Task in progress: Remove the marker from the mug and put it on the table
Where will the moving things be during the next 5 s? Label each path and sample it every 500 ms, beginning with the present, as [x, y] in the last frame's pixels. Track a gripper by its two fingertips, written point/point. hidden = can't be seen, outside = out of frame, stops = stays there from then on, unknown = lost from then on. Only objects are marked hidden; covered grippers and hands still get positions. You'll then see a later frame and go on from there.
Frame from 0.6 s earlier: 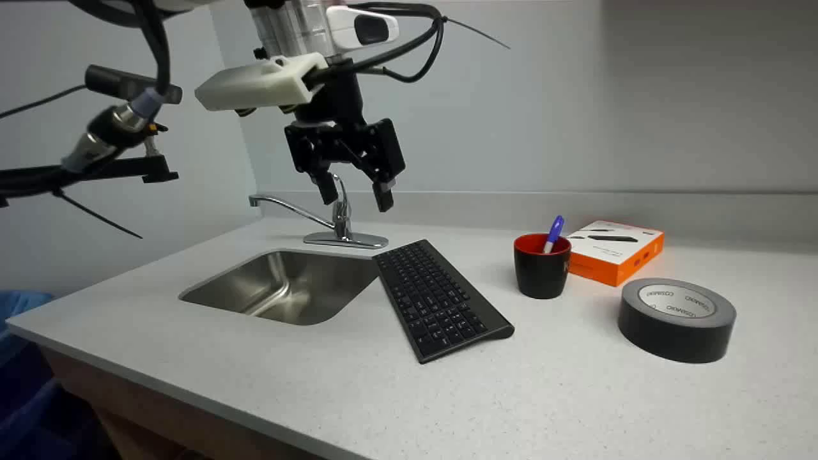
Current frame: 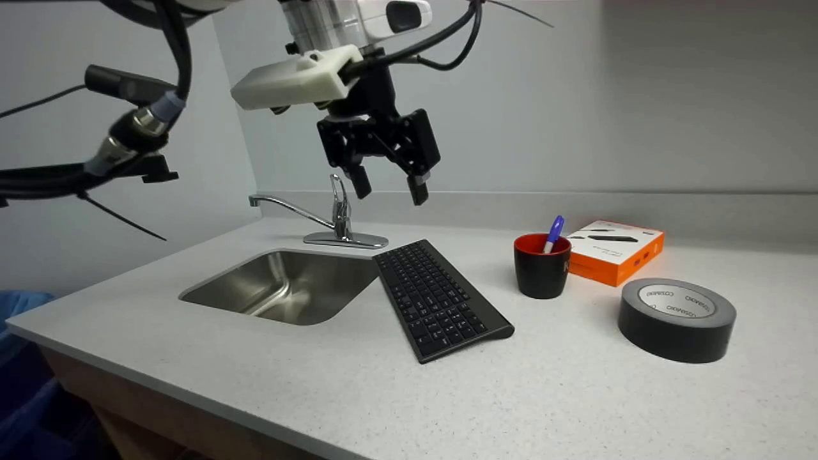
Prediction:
marker with blue cap: [546, 252] [546, 252] [546, 252] [546, 252] [546, 252] [546, 252] [546, 252] [546, 252] [546, 252] [546, 252] [545, 219]
gripper: [418, 200]/[364, 195] [553, 181]/[490, 174] [576, 183]/[513, 174] [580, 197]/[521, 186] [589, 211]/[535, 200] [585, 215]/[536, 205] [586, 217]/[537, 207] [575, 226]/[528, 216] [581, 231]/[538, 223] [570, 231]/[554, 227] [566, 194]/[559, 193]

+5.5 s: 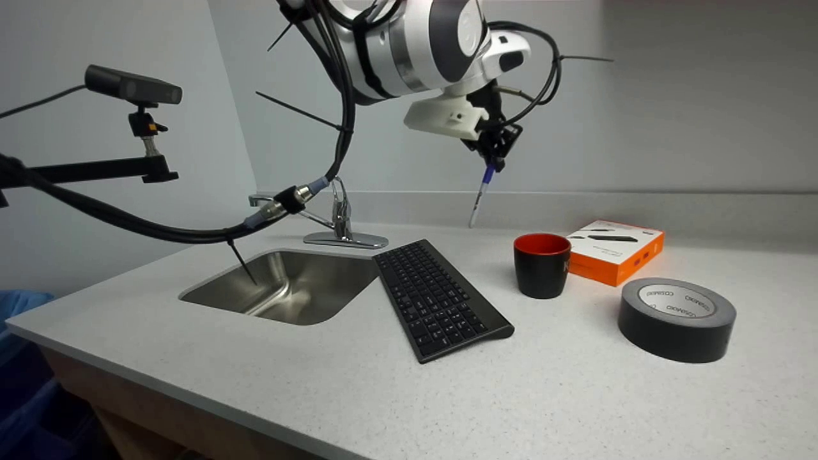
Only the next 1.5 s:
marker with blue cap: [482, 193] [476, 237] [482, 246] [489, 252]
gripper: [499, 168]/[493, 167] [493, 220]/[488, 218] [525, 231]/[513, 226] [536, 228]/[507, 215]

